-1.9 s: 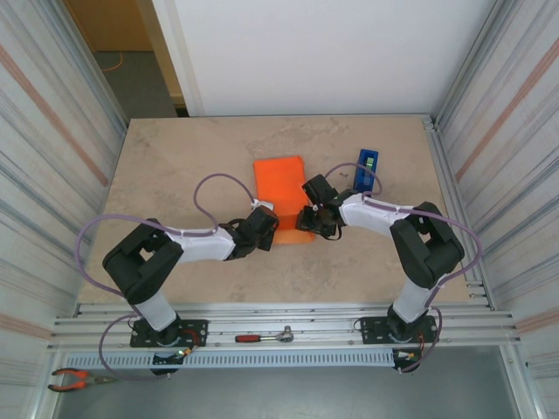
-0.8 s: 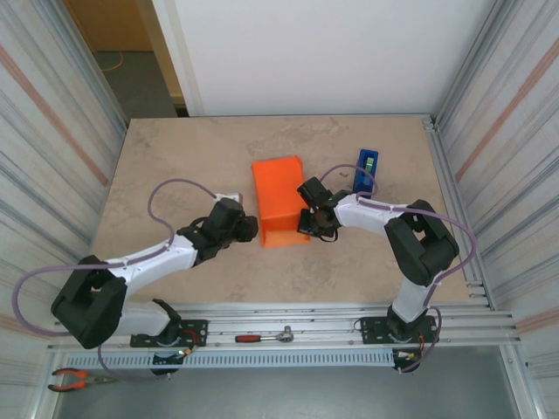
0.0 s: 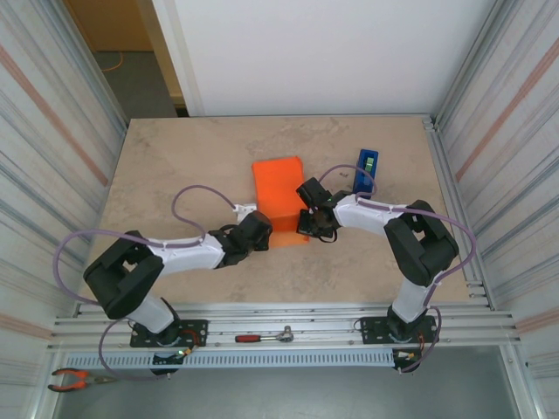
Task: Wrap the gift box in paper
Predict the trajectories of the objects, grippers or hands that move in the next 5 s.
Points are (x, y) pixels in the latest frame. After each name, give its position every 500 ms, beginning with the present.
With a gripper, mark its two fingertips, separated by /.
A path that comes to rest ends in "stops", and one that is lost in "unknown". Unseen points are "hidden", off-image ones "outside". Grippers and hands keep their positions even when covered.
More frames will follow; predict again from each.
robot's left gripper: (254, 233)/(263, 232) (262, 234)/(263, 234) (259, 236)/(260, 236) (259, 235)/(260, 235) (259, 235)/(260, 235) (259, 235)/(260, 235) (260, 236)/(260, 236) (259, 235)/(262, 235) (245, 222)/(258, 222) (250, 230)/(259, 230) (254, 232)/(258, 232)
robot's right gripper: (306, 231)/(306, 231) (301, 231)/(310, 233) (301, 230)/(316, 235) (306, 235)/(308, 236) (300, 231)/(324, 237) (299, 228)/(317, 233) (304, 231)/(309, 233) (303, 233)/(303, 233) (301, 235)/(301, 235) (300, 235)/(301, 235) (292, 233)/(317, 237)

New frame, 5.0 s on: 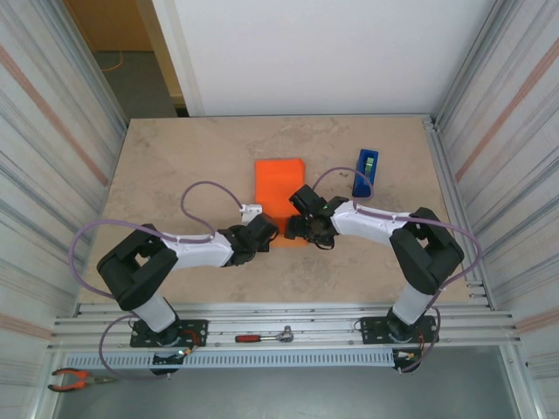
robot's left gripper: (254, 232)/(258, 232) (256, 233)/(259, 233) (258, 233)/(260, 233) (261, 234)/(263, 234) (263, 234)/(265, 234) stops
robot's right gripper: (292, 233)/(316, 237) (300, 227)/(330, 231) (298, 221)/(325, 226) (300, 228)/(317, 230) (303, 227)/(313, 229) (305, 230)/(311, 231) (307, 232)/(309, 232) (304, 233)/(313, 233) (308, 235)/(309, 235) (302, 236)/(310, 236) (305, 237)/(318, 238)

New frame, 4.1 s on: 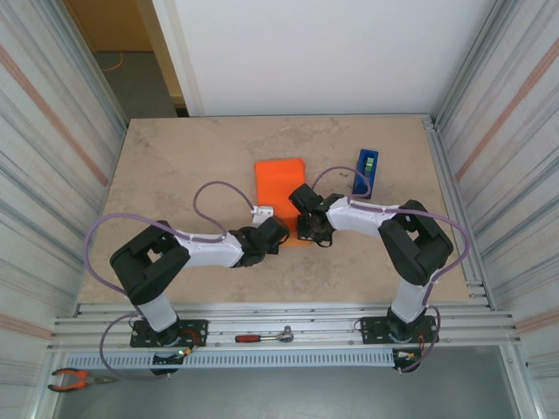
robot's left gripper: (265, 234)/(267, 234) (266, 234)/(268, 234) (266, 234)/(269, 234) (254, 230)/(272, 230) (257, 237)/(266, 237) (264, 237)/(265, 237) (259, 238)/(263, 239) (261, 239)/(264, 239) (251, 231)/(268, 231) (257, 226)/(272, 227) (257, 226)/(272, 227)
robot's right gripper: (306, 235)/(311, 235) (308, 237)/(309, 237) (307, 235)/(319, 237) (307, 234)/(319, 235) (306, 235)/(318, 237) (306, 235)/(318, 237) (306, 236)/(317, 237) (306, 236)/(317, 237) (306, 236)/(319, 238) (309, 231)/(322, 233) (304, 228)/(316, 230)

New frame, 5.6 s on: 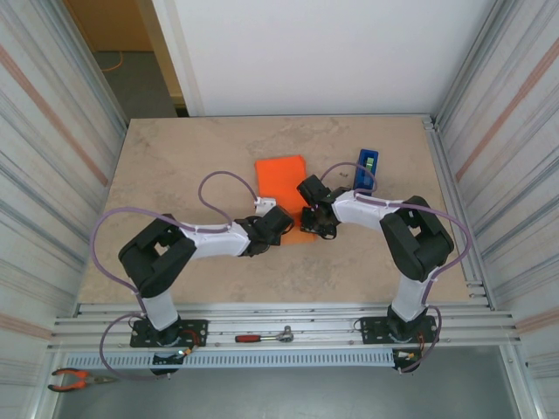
robot's left gripper: (259, 226)/(273, 227) (259, 226)/(273, 227) (258, 228)/(269, 229) (262, 233)/(262, 233) (260, 237)/(261, 237) (260, 238)/(260, 238) (260, 238)/(260, 238) (260, 238)/(263, 239) (252, 232)/(262, 232) (256, 230)/(264, 230) (255, 229)/(266, 229)
robot's right gripper: (306, 228)/(314, 229) (310, 228)/(311, 228) (310, 228)/(311, 229) (306, 231)/(316, 233) (308, 232)/(317, 234) (310, 237)/(310, 237) (306, 238)/(313, 239) (302, 238)/(317, 240) (302, 229)/(317, 232) stops

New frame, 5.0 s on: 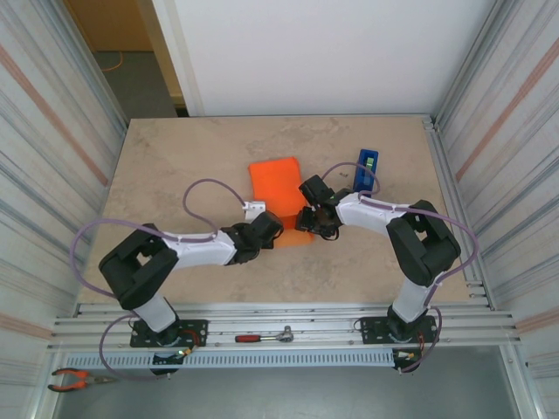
robot's left gripper: (255, 229)/(265, 229) (253, 235)/(263, 235) (257, 238)/(261, 238) (253, 238)/(262, 238) (256, 207)/(275, 213) (261, 205)/(278, 219) (261, 209)/(277, 225) (261, 206)/(276, 222) (259, 206)/(274, 224) (254, 200)/(273, 221) (255, 201)/(274, 222)
robot's right gripper: (301, 226)/(316, 229) (301, 226)/(315, 229) (301, 226)/(315, 229) (301, 226)/(315, 229) (305, 223)/(318, 226) (314, 230)/(329, 234) (319, 229)/(333, 235) (312, 230)/(326, 236) (310, 230)/(323, 236) stops

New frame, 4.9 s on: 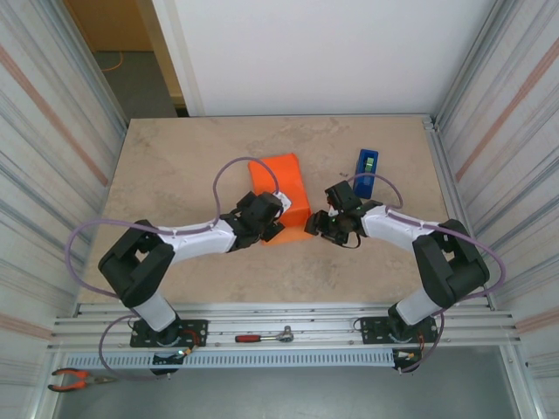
robot's right gripper: (308, 230)/(322, 235) (305, 229)/(319, 234) (303, 230)/(316, 235) (306, 232)/(311, 234) (308, 232)/(308, 233) (305, 230)/(306, 230) (302, 225)/(302, 226) (293, 224)/(293, 224) (291, 223)/(299, 228) (316, 219)/(317, 219) (302, 225)/(303, 225)

